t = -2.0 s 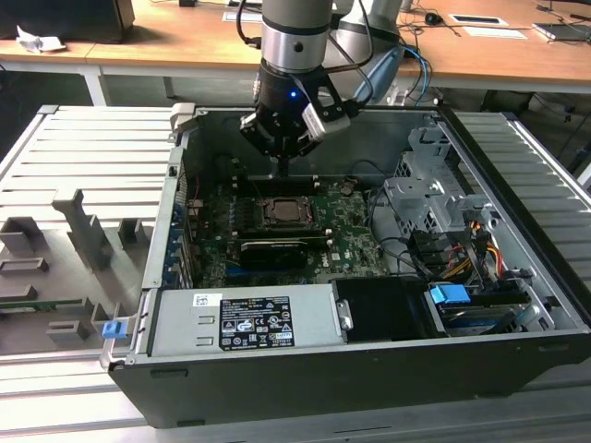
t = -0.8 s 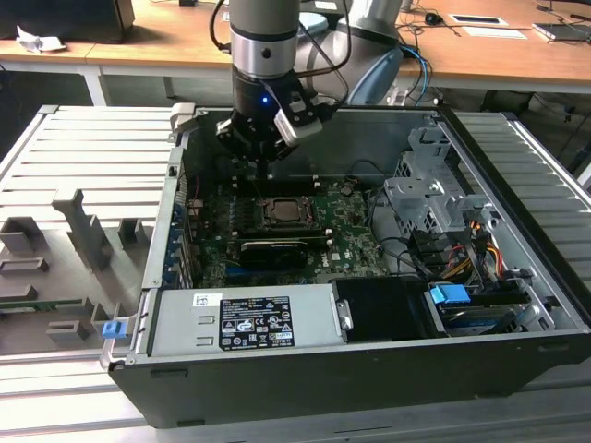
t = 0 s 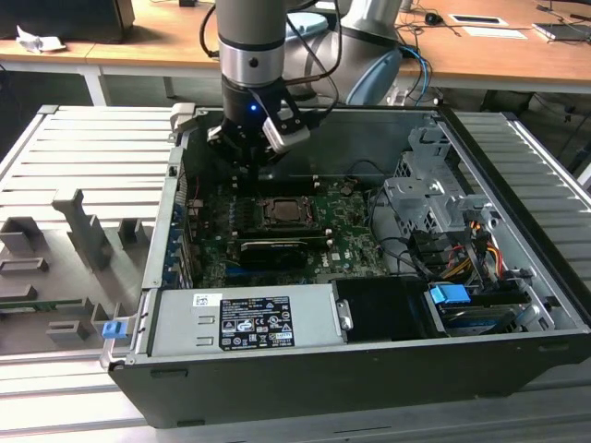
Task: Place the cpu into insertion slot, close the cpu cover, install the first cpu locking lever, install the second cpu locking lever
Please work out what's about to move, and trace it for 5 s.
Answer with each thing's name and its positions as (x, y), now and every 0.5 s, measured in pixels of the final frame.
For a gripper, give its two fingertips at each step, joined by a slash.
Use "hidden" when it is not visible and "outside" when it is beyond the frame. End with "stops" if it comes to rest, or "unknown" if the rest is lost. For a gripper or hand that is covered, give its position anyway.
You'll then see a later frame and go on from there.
metal CPU locking lever: (257, 189) (259, 189) (261, 188) (263, 187) (265, 186) (282, 189) stops
gripper: (254, 187)/(253, 187) (242, 189)/(241, 189) (240, 181)/(239, 181) (246, 181)/(246, 181) (264, 182)/(264, 182) (277, 183)/(277, 183) (277, 186)/(277, 186) (277, 187)/(277, 187) (281, 187)/(280, 187) (286, 188)/(285, 188) (289, 189)/(289, 189)

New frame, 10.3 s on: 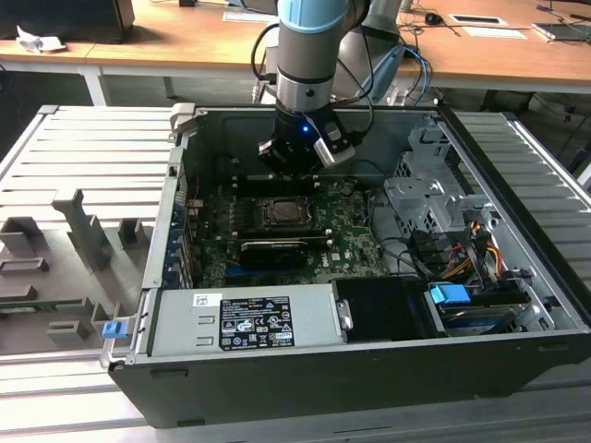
metal CPU locking lever: (314, 213) (314, 213) (314, 213) (314, 213) (314, 213) (314, 213) (314, 213) (314, 213) (313, 214) (308, 215) (302, 217)
gripper: (293, 191)/(293, 192) (293, 193)/(293, 193) (294, 194)/(293, 194) (294, 194)/(293, 194) (294, 196)/(294, 196) (294, 193)/(294, 193) (295, 190)/(295, 190) (296, 195)/(295, 195) (297, 202)/(297, 202) (297, 201)/(297, 201) (299, 211)/(299, 211)

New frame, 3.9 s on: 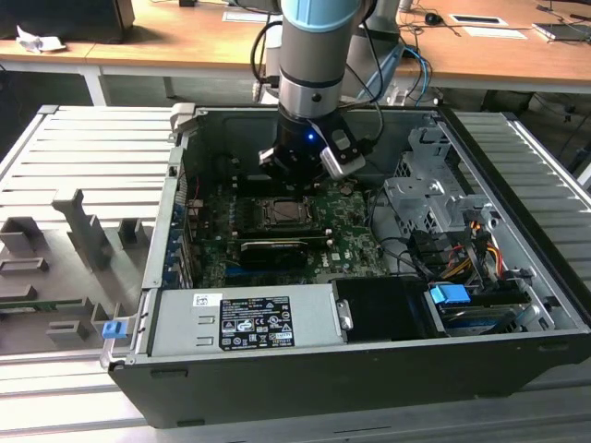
metal CPU locking lever: (314, 213) (309, 215) (303, 216) (298, 218) (293, 219) (291, 220) (290, 220) (289, 221) (288, 221) hidden hidden
gripper: (297, 200)/(296, 201) (297, 201)/(297, 201) (299, 208)/(298, 208) (299, 218)/(299, 218) (288, 222)/(288, 222) (278, 223)/(277, 223) (276, 227)/(276, 227) (271, 226)/(270, 226) (269, 228)/(268, 228) (264, 227)/(264, 227) (263, 228)/(263, 228)

